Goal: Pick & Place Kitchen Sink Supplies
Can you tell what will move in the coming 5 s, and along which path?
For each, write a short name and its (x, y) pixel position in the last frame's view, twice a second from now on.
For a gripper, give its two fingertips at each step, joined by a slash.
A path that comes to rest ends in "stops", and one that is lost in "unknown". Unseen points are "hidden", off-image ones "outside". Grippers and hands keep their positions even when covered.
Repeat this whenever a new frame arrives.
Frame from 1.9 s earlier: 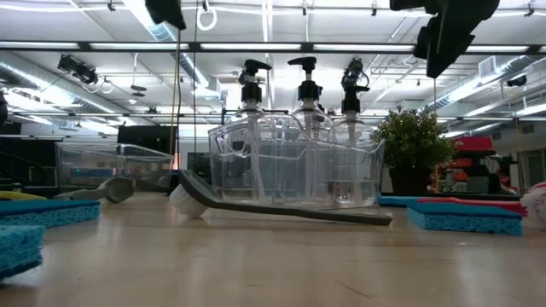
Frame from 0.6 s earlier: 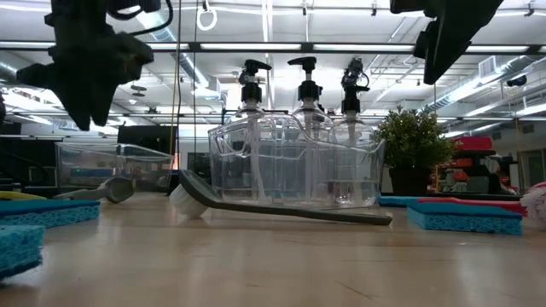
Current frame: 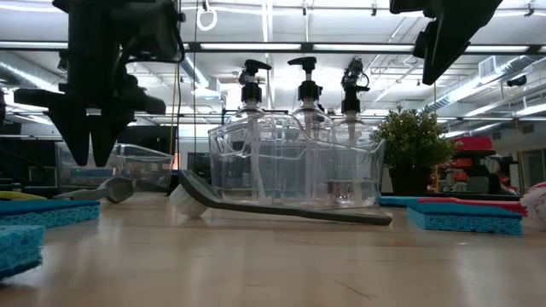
gray round-headed dish brush: (89, 192) (89, 192) (89, 192) (83, 182) (76, 172) (113, 111) (189, 62) (243, 58) (274, 73) (284, 93) (287, 117)
robot's left gripper: (83, 165)/(100, 167) (83, 185)/(107, 188) (78, 198)/(106, 205) (91, 206)/(94, 206) (81, 186)/(84, 187) (117, 123)/(120, 124) (196, 63)/(198, 63) (260, 48)/(262, 47) (276, 72)/(277, 71) (292, 115)/(294, 115) (292, 121)/(301, 118)
robot's right gripper: (435, 72)/(428, 85) (432, 73)/(424, 86) (432, 73)/(424, 86) (423, 77)/(417, 87) (423, 77)/(417, 87) (422, 76)/(416, 86) (422, 76)/(415, 86) (410, 74)/(406, 84) (403, 72)/(401, 82) stops

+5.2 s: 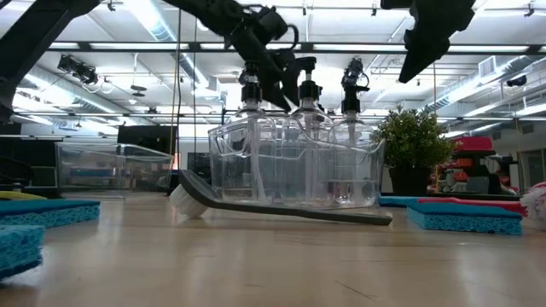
red dish brush: (497, 206) (497, 206) (497, 206) (497, 206) (497, 206) (497, 206) (497, 206) (497, 206) (497, 187) (498, 165) (499, 133)
robot's left gripper: (291, 109)/(302, 105) (291, 43)/(301, 35) (282, 39)/(288, 31) (254, 44)/(255, 35) (229, 57)/(231, 46) (227, 57)/(229, 46) (225, 59)/(226, 48) (225, 58)/(227, 48) (225, 58)/(227, 48) (225, 58)/(227, 48) (234, 35)/(237, 24)
robot's right gripper: (406, 73)/(403, 83) (431, 78)/(425, 89) (435, 75)/(432, 88) (446, 97)/(448, 111) (456, 126)/(470, 137) (475, 177)/(500, 185) (452, 191)/(476, 197) (443, 210)/(467, 216) (452, 216)/(466, 218) (463, 216)/(465, 217) (471, 145)/(472, 146)

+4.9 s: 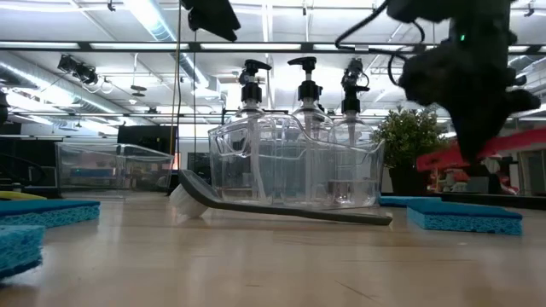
red dish brush: (498, 147) (497, 73) (471, 44) (395, 55) (353, 76) (338, 107) (332, 122) (331, 123) (329, 117) stops
robot's left gripper: (235, 40)/(237, 29) (232, 19)/(236, 8) stops
robot's right gripper: (468, 161)/(469, 162) (477, 88)/(478, 88) (420, 62)/(421, 62) (359, 58)/(360, 58) (326, 64)/(327, 65) (312, 104)/(312, 104) (310, 114)/(311, 115) (310, 114)/(311, 114) (307, 104)/(307, 104) (307, 103)/(308, 103) (312, 108)/(313, 108)

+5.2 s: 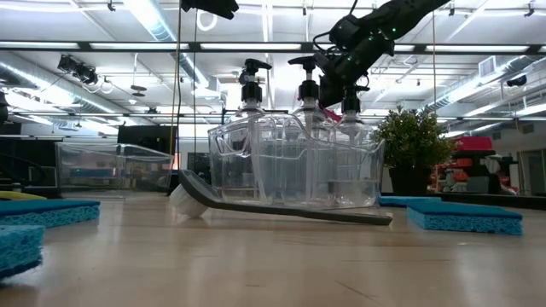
red dish brush: (329, 119) (328, 136) hidden hidden hidden hidden hidden hidden hidden hidden hidden
robot's left gripper: (233, 18)/(237, 11) (233, 18)/(237, 11) (233, 18)/(237, 11) (235, 16)/(238, 7) (238, 6)/outside outside outside (185, 58)/(170, 28) (167, 88)/(137, 70) (177, 144)/(149, 136) (202, 161)/(183, 153)
robot's right gripper: (311, 107)/(313, 108) (309, 105)/(314, 110) (310, 54)/(313, 60) outside/(345, 12) outside outside outside/(390, 3) outside/(411, 14) (423, 6)/(416, 19) stops

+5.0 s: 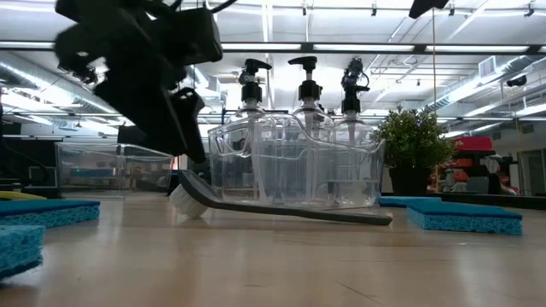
long gray brush with white bristles: (271, 205) (271, 205) (271, 205) (271, 205) (271, 206) (269, 193) (272, 117) (286, 23) hidden hidden (295, 40)
robot's left gripper: (202, 161)/(183, 153) (206, 163)/(186, 152) (210, 176)/(189, 169) (212, 200)/(191, 198) (209, 199)/(195, 195) (200, 195)/(186, 189) (205, 113)/(186, 91) (213, 19)/outside outside (261, 11)/outside (275, 41)/(278, 34)
robot's right gripper: (419, 5)/(414, 18) (416, 7)/(411, 20) (412, 7)/(408, 19) (410, 5)/(406, 17) (409, 4)/(405, 17) (409, 4)/(405, 16) (403, 1)/(399, 14) outside/(391, 10) (389, 0)/(387, 8) outside outside

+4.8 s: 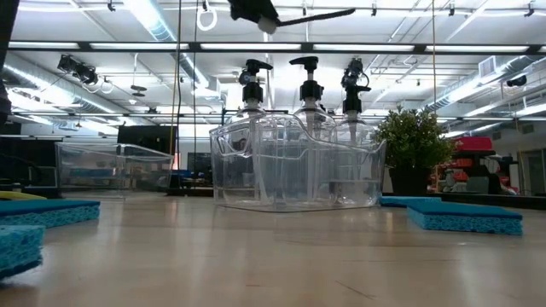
long gray brush with white bristles: (303, 20) (283, 71) (273, 111) hidden hidden hidden hidden hidden hidden hidden hidden
robot's left gripper: (272, 26)/(275, 18) (278, 72)/(281, 67) (274, 110)/(278, 106) (278, 110)/(282, 105) (273, 100)/(278, 94) (256, 53)/(257, 35) (246, 28)/outside (188, 50)/(172, 21) (118, 103)/(78, 72) (80, 162)/(38, 140) (74, 195)/(40, 179)
robot's right gripper: outside outside outside/(398, 2) outside/(397, 4) outside/(397, 4) outside/(394, 5) (417, 40)/(413, 51) (415, 41)/(412, 52) (411, 38)/(407, 49) stops

